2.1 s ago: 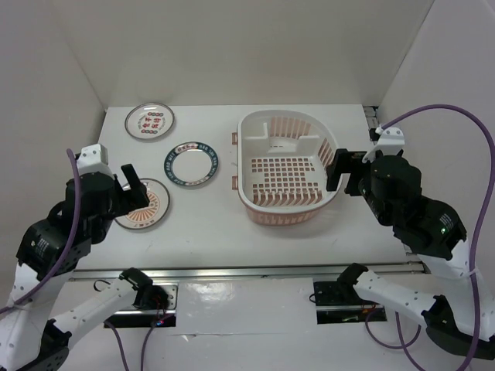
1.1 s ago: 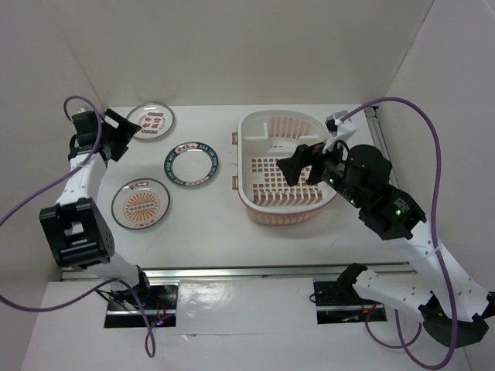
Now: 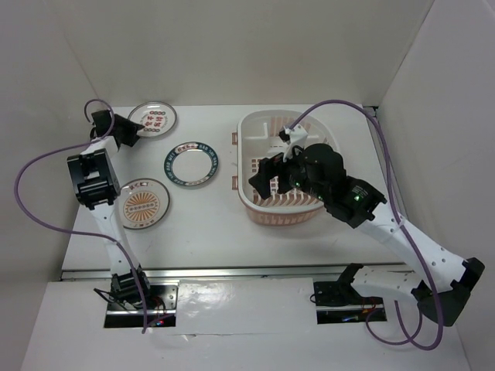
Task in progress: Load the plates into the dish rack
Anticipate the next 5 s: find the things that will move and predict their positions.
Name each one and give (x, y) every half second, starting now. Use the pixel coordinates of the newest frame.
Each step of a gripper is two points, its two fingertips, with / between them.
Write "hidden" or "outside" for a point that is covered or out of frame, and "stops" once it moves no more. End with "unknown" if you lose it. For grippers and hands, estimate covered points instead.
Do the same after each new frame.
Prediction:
white plate with red characters: (152, 120) (156, 120) (160, 119) (170, 93) (216, 129) (234, 134) (261, 141) (282, 154) (282, 164) (279, 174) (275, 177)
robot's left gripper: (139, 136)/(142, 126) (141, 133)/(141, 132) (138, 128)/(139, 127) (140, 103)/(140, 102) (184, 131)/(185, 131) (191, 136)/(193, 136) (166, 154)/(187, 151) (156, 179)/(180, 175) (155, 184)/(179, 179) stops
robot's right gripper: (250, 180)/(274, 166) (243, 179)/(268, 164) (243, 162)/(269, 150) (254, 119)/(275, 108) (238, 128)/(253, 117) (241, 126)/(243, 125) (300, 126)/(302, 126) (295, 148)/(297, 148) (292, 156)/(294, 156) (290, 165)/(292, 165) (286, 167)/(288, 167)

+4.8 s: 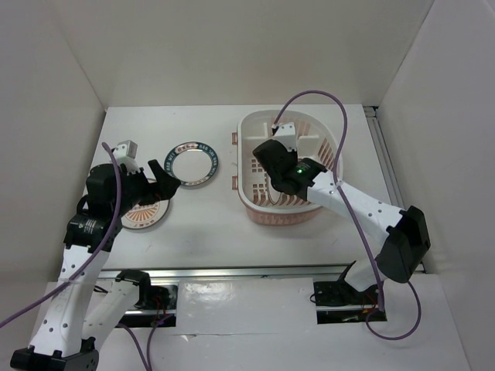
robot's left gripper: (155, 185)/(179, 180) (155, 185)/(179, 180) (155, 184)/(179, 180) (154, 186)/(178, 181) (151, 187)/(175, 180) (135, 215)/(151, 195) (142, 235)/(151, 212) (143, 241)/(148, 219) (143, 232)/(145, 218) (144, 225)/(144, 222) (139, 223)/(139, 220)
robot's right gripper: (286, 166)/(288, 166) (286, 170)/(288, 170) (284, 174)/(286, 174) (270, 183)/(285, 181) (260, 178)/(290, 176) (257, 171)/(291, 166) (249, 178)/(281, 167) (245, 179)/(276, 168) (240, 183)/(272, 170) (238, 184)/(269, 171) (236, 184)/(267, 170)

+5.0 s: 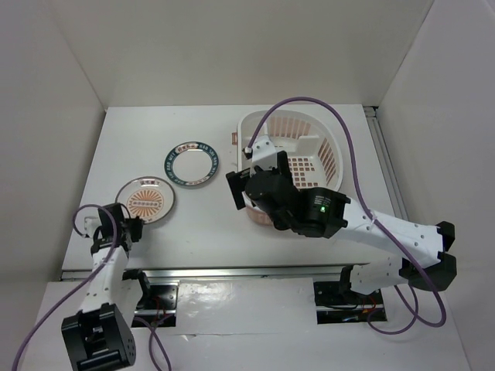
plate with orange sunburst: (145, 200) (136, 162) (180, 160) (196, 158) (235, 146) (300, 141) (304, 158) (299, 167) (295, 174) (292, 179) (289, 181)
robot's left gripper: (140, 224)/(140, 221) (121, 187)/(122, 185) (152, 172)/(154, 172) (162, 174)/(163, 175) (148, 170)/(163, 166) (152, 189)/(167, 180) (151, 189)/(166, 180) stops
robot's right gripper: (237, 184)/(268, 171) (219, 171)/(245, 155) (215, 150)/(236, 132) (221, 149)/(224, 146) (260, 138)/(260, 138) (333, 139)/(333, 140) (323, 158)/(323, 158) (316, 168)/(316, 168) (313, 172)/(313, 172) (311, 177)/(311, 177) (306, 180)/(306, 180)

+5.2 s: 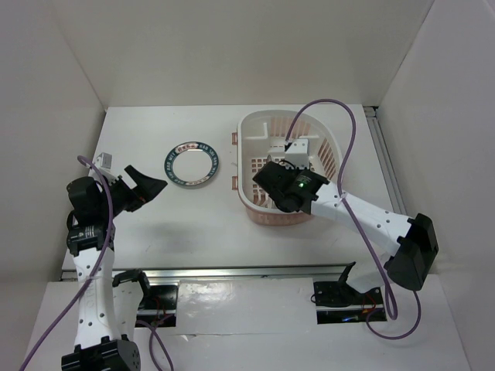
white plate with teal rim: (191, 164) (191, 164) (191, 164) (191, 164) (191, 164) (191, 164) (192, 159) (191, 159) (190, 166) (195, 168) (209, 161)
robot's left gripper: (149, 191)/(165, 181) (149, 191)/(165, 182) (149, 191)/(165, 182) (149, 192)/(164, 181) (160, 221)/(168, 200) (165, 187)/(170, 168) (171, 176)/(173, 171) (174, 174)/(174, 173) (160, 172)/(161, 171) (165, 175)/(165, 175) (169, 173)/(171, 173)
robot's right gripper: (306, 180)/(306, 180) (298, 183)/(303, 183) (290, 187)/(311, 188) (277, 184)/(309, 185) (256, 187)/(289, 180) (244, 192)/(276, 182) (238, 193)/(269, 181) (238, 192)/(269, 178) (228, 146)/(256, 134) (217, 159)/(234, 146) (223, 161)/(223, 161)

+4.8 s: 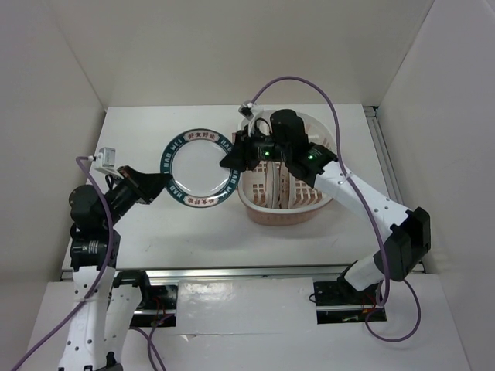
white plate with teal rim: (200, 168) (230, 148) (335, 122) (322, 158) (312, 173) (308, 177) (305, 179) (303, 183) stops
robot's left gripper: (170, 173)/(170, 173) (160, 178)/(176, 172) (160, 188)/(176, 179) (160, 190)/(176, 180) (160, 190)/(176, 180) (159, 190)/(176, 181) (159, 191)/(176, 182) (158, 191)/(175, 182) (158, 192)/(175, 182) (159, 192)/(176, 182) (138, 183)/(160, 175)
robot's right gripper: (221, 163)/(224, 160) (253, 144)/(254, 144) (351, 133)/(353, 133) (337, 163)/(339, 163) (326, 174)/(327, 174) (322, 178)/(323, 178) (321, 182)/(322, 182) (318, 185)/(319, 185) (310, 186)/(326, 186) (304, 161)/(336, 165) (316, 166)/(349, 166)

